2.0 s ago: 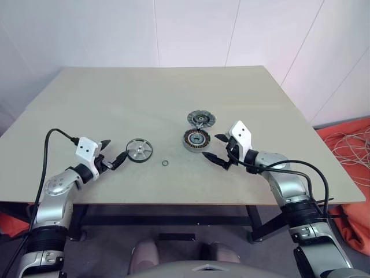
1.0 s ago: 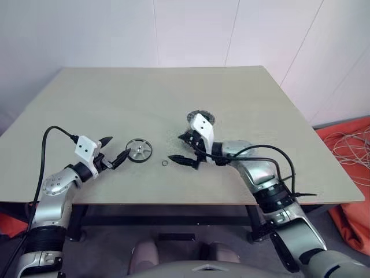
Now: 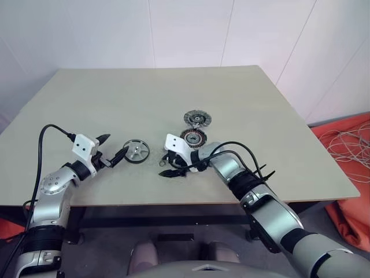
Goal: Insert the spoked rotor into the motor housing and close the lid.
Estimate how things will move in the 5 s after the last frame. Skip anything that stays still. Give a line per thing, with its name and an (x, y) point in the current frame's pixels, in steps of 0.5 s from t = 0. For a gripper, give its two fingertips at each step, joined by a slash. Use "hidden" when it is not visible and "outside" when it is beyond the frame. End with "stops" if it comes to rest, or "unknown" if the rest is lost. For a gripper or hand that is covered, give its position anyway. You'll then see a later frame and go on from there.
small metal ring: (162, 163) (169, 164) (204, 159) (213, 166) stops
motor housing with copper coils: (193, 140) (194, 140) (196, 140) (196, 140) (196, 140) (196, 140) (196, 138) (197, 133) (184, 143) (172, 153) (164, 160)
round grey motor lid: (198, 119) (198, 119) (201, 119) (201, 119) (201, 119) (201, 119) (205, 117) (212, 115) (195, 120) (179, 127) (168, 131)
left gripper: (110, 134)/(129, 146) (110, 134)/(129, 145) (110, 132)/(129, 144) (110, 132)/(128, 144) (108, 133)/(126, 145) (104, 135)/(123, 147) (103, 135)/(122, 146) (103, 134)/(123, 145) (104, 134)/(123, 145) stops
right gripper: (162, 158)/(158, 174) (167, 163)/(166, 168) (203, 157)/(202, 162) (214, 156)/(210, 168) (209, 137)/(204, 158) (206, 137)/(216, 160) (203, 133)/(214, 153) (199, 126)/(207, 140) (186, 134)/(197, 150) (173, 141)/(188, 159) (162, 145)/(180, 166)

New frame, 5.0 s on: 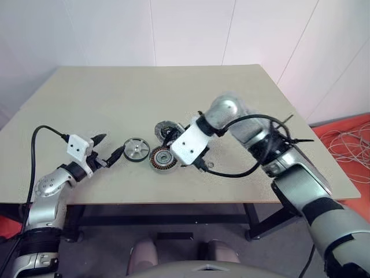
small metal ring: (210, 164) (211, 165) (212, 166) (213, 166) (212, 169) (184, 154) (166, 155) stops
left gripper: (106, 134)/(125, 145) (110, 140)/(127, 152) (112, 144)/(128, 156) (113, 145)/(129, 158) (113, 144)/(129, 156) (116, 142)/(131, 155) (115, 144)/(131, 156) (115, 142)/(131, 155) stops
right gripper: (162, 145)/(180, 166) (188, 138)/(191, 163) (206, 150)/(201, 169) (214, 156)/(207, 174) (211, 166)/(209, 172) (183, 151)/(182, 157) (166, 152)/(164, 159) stops

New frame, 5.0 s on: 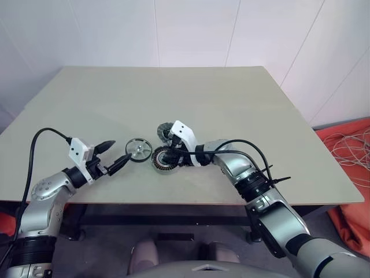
silver spoked rotor: (139, 150) (139, 150) (139, 150) (139, 150) (139, 150) (139, 150) (139, 150) (140, 150) (140, 150) (140, 150) (151, 147)
left gripper: (116, 141)/(132, 153) (116, 140)/(132, 153) (116, 140)/(132, 152) (116, 139)/(132, 152) (116, 139)/(132, 152) (113, 142)/(130, 151) (107, 141)/(119, 145) (114, 139)/(115, 142) (129, 144)/(128, 147) (139, 150)/(138, 153) (148, 147)/(147, 151)
right gripper: (164, 154)/(162, 160) (165, 149)/(161, 158) (166, 148)/(161, 156) (165, 152)/(162, 157) (165, 155)/(163, 158) (163, 154)/(162, 157) (166, 152)/(165, 155) (174, 146)/(172, 153) (184, 143)/(179, 158) (193, 140)/(187, 162) (193, 139)/(187, 162)

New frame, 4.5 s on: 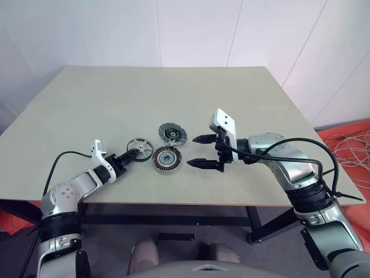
silver spoked rotor: (140, 150) (151, 147) (161, 144) (166, 145) (167, 150) (169, 151) (169, 152) (168, 152) (166, 153) (167, 155) (167, 158)
left gripper: (139, 150)/(138, 153) (148, 147)/(147, 151) (157, 144)/(155, 149) (161, 145)/(159, 150) (162, 148)/(161, 154) (165, 149)/(162, 155) (165, 150)/(162, 156) (163, 151)/(161, 157) (162, 152)/(160, 158) (159, 151)/(158, 162) (154, 149)/(154, 166)

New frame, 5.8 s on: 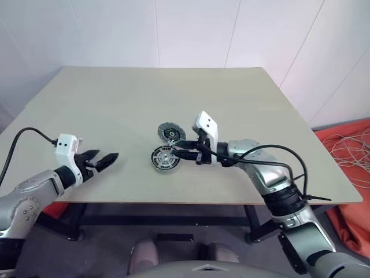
motor housing with copper coils: (166, 159) (165, 159) (165, 159) (165, 159) (165, 159) (163, 159) (161, 159) (166, 155) (174, 150) (168, 152) (169, 151)
round grey motor lid: (172, 133) (171, 133) (171, 133) (171, 133) (170, 133) (169, 133) (167, 133) (175, 131) (187, 128) hidden (184, 130)
silver spoked rotor: (166, 158) (165, 158) (165, 158) (165, 158) (165, 157) (163, 157) (161, 157) (166, 154) (174, 148) (168, 151) (169, 149)
left gripper: (100, 151)/(119, 153) (101, 136)/(121, 143) (107, 132)/(127, 142) (113, 133)/(131, 144) (118, 136)/(134, 147) (117, 136)/(134, 147) (116, 136)/(134, 147) (118, 134)/(135, 145) (122, 131)/(139, 142) (128, 133)/(145, 144) (130, 134)/(146, 144)
right gripper: (175, 144)/(171, 152) (165, 151)/(164, 153) (171, 152)/(169, 155) (180, 148)/(182, 165) (179, 148)/(188, 172) (175, 152)/(186, 169) (171, 157)/(183, 166) (173, 151)/(183, 159) (176, 143)/(186, 153) (165, 144)/(178, 156) (165, 142)/(179, 155)

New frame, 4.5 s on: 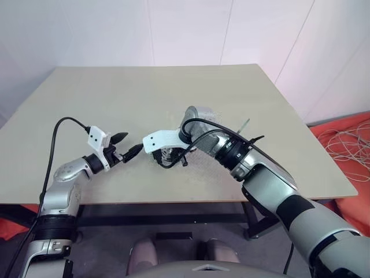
motor housing with copper coils: (168, 152) (169, 151) (169, 151) (166, 152) (168, 151) (168, 151) (175, 149) (182, 148) (180, 151) stops
round grey motor lid: hidden (184, 130) (182, 129) (180, 130) (181, 130) (180, 130) hidden hidden hidden hidden (197, 139)
silver spoked rotor: (168, 151) (169, 149) (169, 149) (166, 150) (168, 149) (168, 149) (175, 148) (182, 146) (180, 150) stops
right gripper: (165, 144)/(178, 156) (165, 142)/(179, 155) (161, 141)/(177, 162) (162, 141)/(184, 160) (175, 144)/(193, 160) (177, 147)/(188, 155) (179, 143)/(188, 153) (180, 140)/(190, 152) (175, 142)/(188, 158) (169, 141)/(184, 162) (186, 109)/(187, 131)

